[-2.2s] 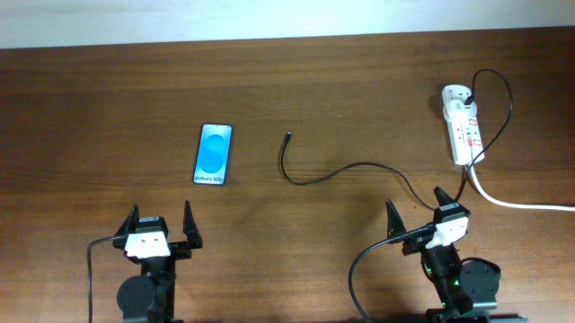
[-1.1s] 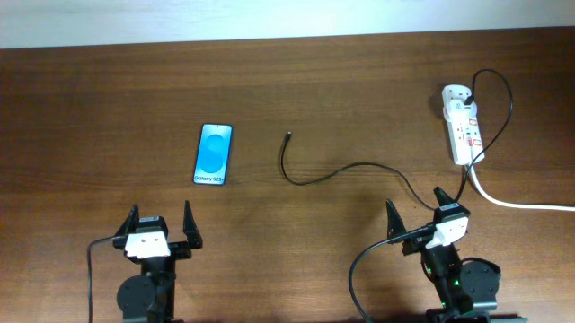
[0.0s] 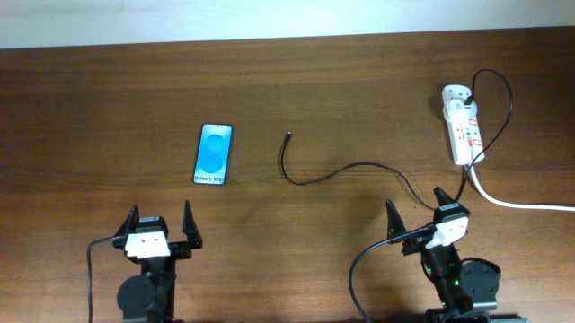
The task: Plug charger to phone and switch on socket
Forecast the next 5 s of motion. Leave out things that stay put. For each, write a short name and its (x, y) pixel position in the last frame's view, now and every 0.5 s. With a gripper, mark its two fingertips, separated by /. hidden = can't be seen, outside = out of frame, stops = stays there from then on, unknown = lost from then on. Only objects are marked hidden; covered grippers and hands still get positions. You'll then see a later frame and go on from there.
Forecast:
robot's left gripper: (136, 209)/(185, 203) (136, 209)/(185, 203) (136, 209)/(185, 203) (131, 204)/(181, 198) (127, 185)/(181, 184) (150, 121)/(198, 127) (169, 135)/(213, 137) (180, 137)/(224, 135) (194, 146)/(233, 147) (196, 155)/(232, 158) (200, 155)/(228, 157)
robot's right gripper: (390, 200)/(435, 188) (390, 200)/(435, 188) (390, 200)/(435, 188) (390, 200)/(435, 188) (401, 194)/(452, 179) (395, 178)/(444, 158) (371, 155)/(408, 150) (370, 161)/(407, 157) stops

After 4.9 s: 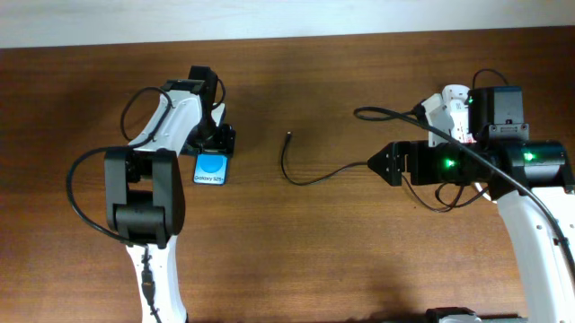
blue-screen smartphone: (213, 154) (216, 148) (225, 146) (241, 148) (256, 144) (271, 140) (284, 123) (283, 118) (283, 118) (282, 122) (278, 132)
robot's left gripper: (199, 155)/(229, 157) (203, 150)/(232, 150) (206, 149)/(235, 141) (237, 157)/(260, 136) (250, 163)/(265, 136) (268, 155)/(279, 124) (281, 141)/(288, 106) (281, 137)/(286, 102) (281, 137)/(286, 102) (279, 140)/(285, 106) (273, 149)/(282, 116)
robot's right gripper: (370, 163)/(407, 161) (370, 164)/(407, 161) (370, 164)/(407, 161) (369, 162)/(405, 160) (369, 151)/(405, 156) (369, 149)/(405, 156) (369, 149)/(405, 156) (369, 149)/(405, 156) (369, 149)/(405, 156) (369, 149)/(405, 156) (370, 131)/(404, 141)

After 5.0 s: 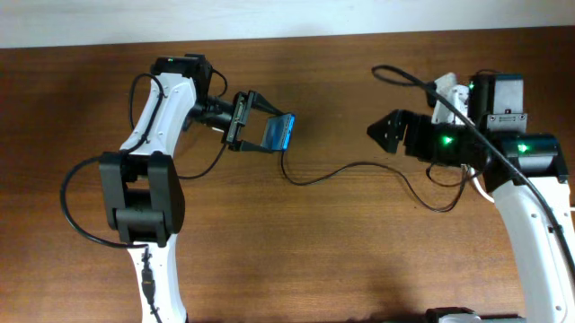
blue-screen smartphone: (278, 132) (282, 139) (284, 143) (285, 143) (290, 142) (318, 137) (363, 128) (376, 112) (361, 92) (346, 71) (345, 72)
robot's left gripper: (273, 149)/(282, 116) (279, 157)/(292, 127) (282, 157)/(294, 127) (282, 157)/(295, 127) (282, 157)/(295, 127) (281, 161)/(299, 122) (306, 109)/(314, 86) (321, 80)/(328, 66) (344, 68)/(351, 53) (345, 61)/(347, 55) (340, 60)/(343, 55)
robot's right gripper: (370, 131)/(404, 141) (316, 125)/(343, 137) (292, 134)/(313, 143) (288, 143)/(301, 148) (291, 144)/(295, 146) (306, 147)/(307, 148) (400, 141)/(400, 141) (358, 83)/(358, 83) (341, 84)/(340, 84) (345, 80)/(344, 80) (345, 81)/(345, 81)

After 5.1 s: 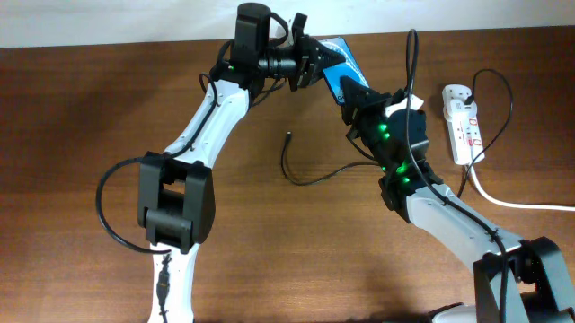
blue-screen smartphone: (345, 72) (307, 59) (249, 70) (209, 73) (201, 73) (203, 74) (205, 74) (240, 80) (269, 87) (288, 93) (288, 93)
black charger cable: (401, 173) (401, 173) (401, 173) (401, 173) (401, 173) (401, 173) (407, 163) (426, 167) (419, 175) (404, 179) (404, 178)
robot's left gripper: (341, 61)/(342, 57) (325, 53)/(325, 52) (233, 57)/(233, 56) (203, 61)/(203, 60) (202, 63)/(202, 62) (204, 63)/(204, 62) (205, 64)/(205, 63) (237, 65)/(237, 65) (274, 74)/(274, 73) (294, 80)/(294, 80) (294, 81)/(294, 80)
robot's right gripper: (344, 81)/(344, 81) (347, 68)/(338, 100) (308, 150)/(331, 169) (293, 128)/(319, 132) (278, 143)/(297, 147) (281, 140)/(291, 143) (289, 130)/(289, 130) (347, 129)/(348, 129) (339, 168)/(339, 168) (291, 165)/(292, 165) (293, 158)/(294, 158)

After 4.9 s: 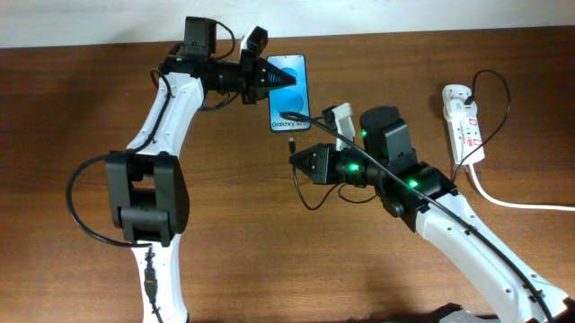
blue-screen smartphone: (288, 93) (289, 93) (292, 94) (293, 95) (292, 96) (280, 106) (263, 132) (260, 142) stops
black charger cable: (404, 179) (403, 177) (404, 177) (405, 177) (405, 177) (401, 179) (394, 184) stops
robot's left gripper: (294, 81)/(294, 80) (295, 81)/(295, 80) (297, 82)/(297, 81) (300, 83)/(300, 82) (301, 83)/(301, 83) (284, 100)/(284, 100) (266, 127)/(267, 127) (264, 133)/(269, 131) (244, 138)/(265, 132) (186, 68)/(225, 62) (182, 68)/(222, 61)
robot's right gripper: (292, 159)/(293, 159) (292, 153)/(292, 153) (295, 151)/(295, 151) (297, 149)/(297, 149) (297, 145)/(303, 146) (291, 142)/(317, 146) (292, 148)/(319, 153) (294, 150)/(321, 156) (294, 151)/(322, 157) (336, 160)/(380, 162) (557, 89)/outside

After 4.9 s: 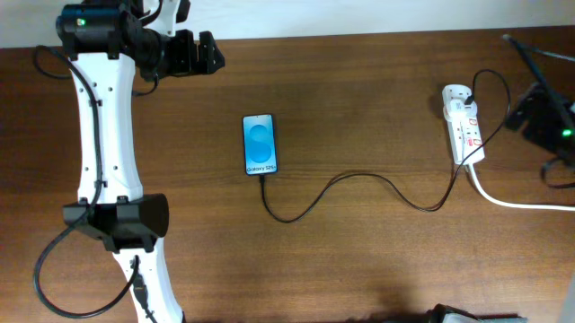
robot's right gripper: (520, 102)/outside (571, 81)/outside (545, 108)/outside (499, 112)/(529, 136) (480, 117)/(512, 138) (475, 119)/(506, 141) (474, 123)/(505, 145) (474, 118)/(504, 140) (472, 121)/(502, 144) outside (447, 93)/(500, 89)

